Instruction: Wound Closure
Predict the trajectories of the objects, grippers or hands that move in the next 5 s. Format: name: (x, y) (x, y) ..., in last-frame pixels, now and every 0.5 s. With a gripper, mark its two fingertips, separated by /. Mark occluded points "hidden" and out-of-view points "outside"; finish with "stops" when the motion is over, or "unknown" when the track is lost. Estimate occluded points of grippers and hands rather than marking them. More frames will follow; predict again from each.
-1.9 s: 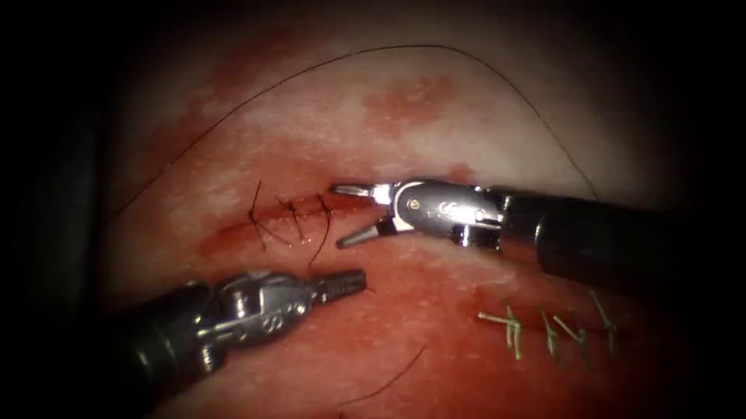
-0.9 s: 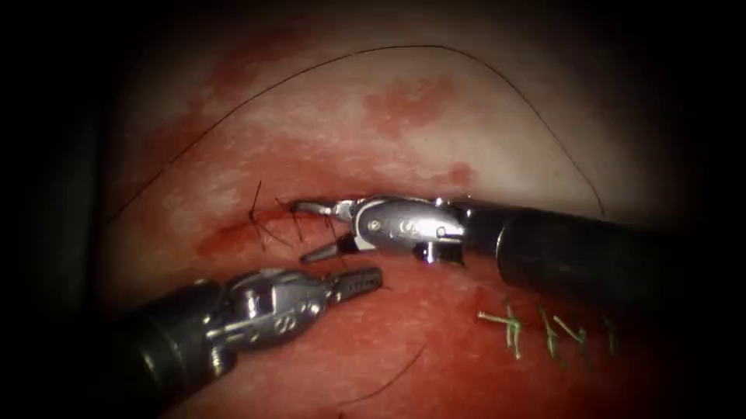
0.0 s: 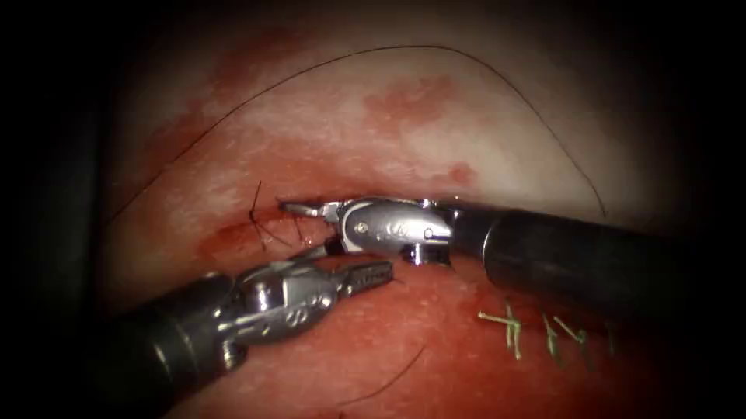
long black suture thread: (359, 54) (359, 54) (359, 54) (359, 54) (359, 54) (359, 54) (359, 54) (361, 53) (368, 57) (379, 78) (394, 91)
short black thread offcut: (343, 256) (346, 265) (326, 313) (328, 341) (335, 352) stops
left gripper: (390, 267)/(392, 276) (395, 275)/(396, 284) (373, 317)/(375, 326) (366, 325)/(378, 392) (299, 318)/(315, 416) (199, 269)/(223, 377) (129, 203)/(165, 286) (133, 158)/(162, 227) (152, 172)/(163, 202) (219, 157)/(221, 164) (384, 105)/(387, 113)
right gripper: (279, 206)/(287, 261) (281, 227)/(281, 236) (318, 203)/(321, 257) (342, 192)/(344, 250) (351, 190)/(352, 250) (354, 193)/(352, 253) (357, 192)/(353, 255) (359, 194)/(354, 256) (356, 194)/(352, 256) (355, 198)/(351, 259) (352, 205)/(349, 267)

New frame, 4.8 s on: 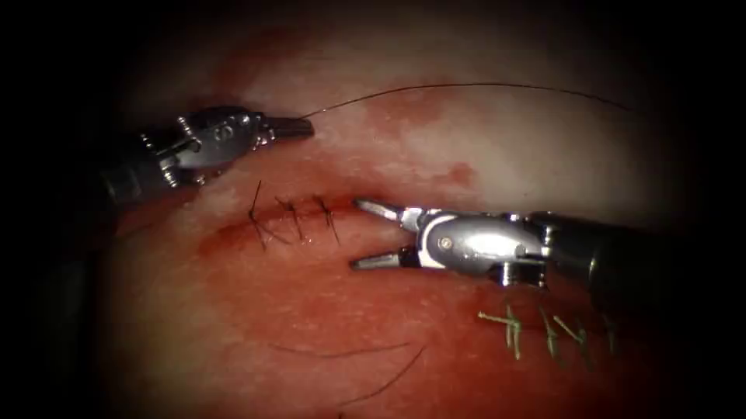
curved suture needle: hidden hidden hidden hidden hidden (168, 105) (168, 105) (168, 105) (167, 106) (172, 116) (189, 116)
long black suture thread: (394, 91) hidden hidden (455, 120) (399, 118) (396, 119) (396, 119) (396, 119) (390, 126) (385, 124) (408, 134)
left gripper: (311, 123)/(314, 132) (494, 78)/(496, 85) (592, 42)/(603, 69) (497, 36)/(523, 100) (341, 54)/(365, 130) (221, 74)/(241, 150) (154, 84)/(174, 152) (149, 81)/(171, 137) (151, 91)/(167, 126) (162, 115)/(166, 126) (185, 115)/(186, 122)
right gripper: (354, 203)/(351, 264) (349, 210)/(345, 271) (345, 215)/(341, 277) (341, 216)/(337, 279) (331, 217)/(330, 280) (328, 219)/(327, 282) (329, 220)/(327, 283) (329, 221)/(327, 284) (329, 223)/(327, 286) (329, 225)/(326, 287) (337, 213)/(325, 274)

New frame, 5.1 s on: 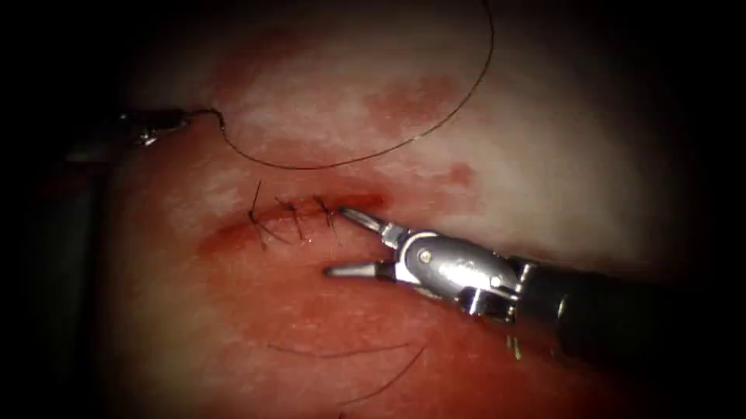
curved suture needle: (192, 115) (261, 155) (293, 183) (307, 194) (315, 200) (323, 200) (327, 203) (354, 193) (386, 180) (385, 176) (369, 166)
long black suture thread: (414, 137) (427, 80) (449, 92) (460, 104) (471, 107) (479, 99) (475, 96) (478, 91) (484, 90) (478, 93) (470, 98)
left gripper: (189, 114)/(190, 121) (270, 149)/(273, 158) (304, 176)/(307, 185) (316, 188)/(319, 197) (323, 193)/(327, 203) (327, 197)/(331, 207) (311, 167)/(345, 218) (303, 183)/(331, 233) (328, 227)/(334, 253) (362, 236)/(372, 262) (359, 228)/(373, 257)
right gripper: (339, 209)/(324, 271) (358, 178)/(337, 240) (355, 147)/(328, 205) (344, 140)/(314, 190) (333, 141)/(311, 173) (332, 148)/(322, 166) (335, 151)/(326, 168) (354, 140)/(347, 157) (373, 133)/(371, 150) (365, 135)/(366, 153) (350, 125)/(350, 144)

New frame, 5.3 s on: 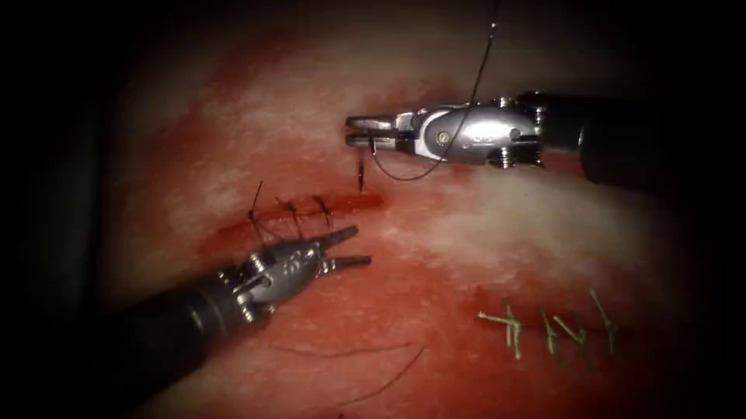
curved suture needle: (364, 159) (353, 168) (351, 185) (349, 203) (349, 219) (356, 230) (352, 237) (348, 244) (349, 240) (354, 227) (359, 215)
long black suture thread: (471, 105) (480, 128) (491, 161) (502, 195) (514, 224) (534, 239) (457, 298) (380, 357) (400, 353) (483, 306) (566, 260)
left gripper: (357, 230)/(371, 260) (356, 232)/(369, 262) (353, 230)/(368, 262) (351, 228)/(366, 262) (348, 228)/(363, 262) (337, 230)/(351, 264) (333, 242)/(345, 274) (329, 254)/(339, 284) (327, 259)/(337, 288) stops
right gripper: (346, 121)/(346, 140) (336, 129)/(337, 147) (334, 153)/(336, 169) (333, 177)/(334, 191) (333, 199)/(335, 211) (339, 213)/(340, 226) (334, 225)/(335, 237) (330, 237)/(331, 249) (340, 223)/(337, 244) (360, 191)/(352, 228) (381, 159)/(367, 213)

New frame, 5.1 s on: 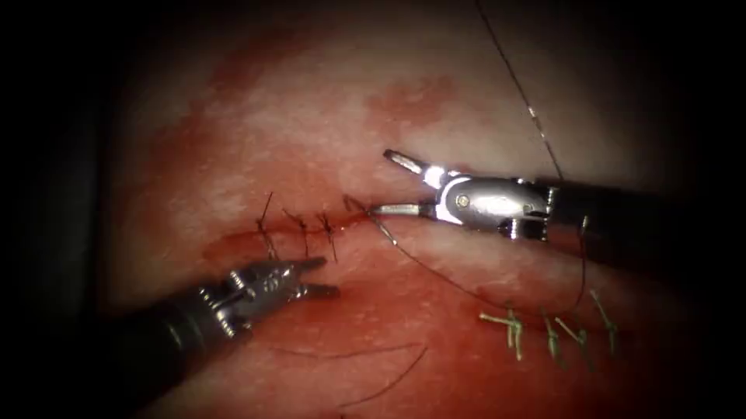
curved suture needle: (360, 213) (360, 213) (360, 213) (360, 213) (361, 208) (362, 205) (357, 203) (353, 207) (351, 224) (351, 243) (348, 252)
long black suture thread: (583, 250) (585, 246) (588, 241) (591, 233) (533, 209) (557, 198) (519, 172) (488, 149) (497, 180) (500, 275) (429, 352)
left gripper: (325, 261)/(339, 291) (325, 259)/(339, 292) (325, 258)/(338, 292) (325, 258)/(339, 292) (324, 258)/(339, 293) (324, 258)/(340, 294) (349, 253)/(364, 284) (364, 253)/(377, 281) (360, 258)/(374, 288) (351, 259)/(365, 290) (341, 262)/(355, 292)
right gripper: (385, 152)/(369, 209) (373, 173)/(374, 219) (358, 183)/(365, 226) (345, 190)/(352, 233) (346, 193)/(347, 208) (350, 184)/(350, 200) (345, 177)/(343, 192) (341, 175)/(338, 190) (342, 195)/(339, 208) (341, 226)/(339, 238) (332, 246)/(330, 258)

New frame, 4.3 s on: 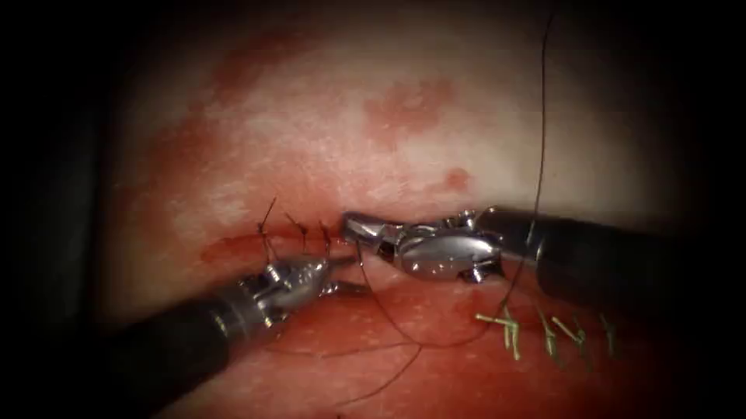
curved suture needle: (352, 240) (349, 248) (346, 257) (350, 246) (350, 246) (345, 246) (346, 249) (352, 251) (354, 251) (349, 251) (328, 252)
long black suture thread: (528, 244) (458, 321) (387, 398) (478, 390) (475, 393) (444, 395) (433, 399) (389, 405) (333, 410) (321, 393) (396, 331)
short black thread offcut: (339, 353) (339, 353) (339, 353) (339, 353) (339, 353) (339, 353) (339, 353) (339, 353) (339, 353) (332, 355) (301, 362)
left gripper: (356, 258)/(369, 290) (345, 261)/(359, 291) (334, 264)/(348, 293) (331, 263)/(345, 294) stops
right gripper: (345, 218)/(343, 230) (336, 238)/(334, 250) (327, 258)/(325, 270) (365, 249)/(362, 257) (362, 224)/(357, 256) (325, 208)/(333, 254) (299, 223)/(318, 252) (304, 226)/(329, 257) (314, 224)/(343, 264) (321, 230)/(346, 265) (329, 236)/(335, 248)

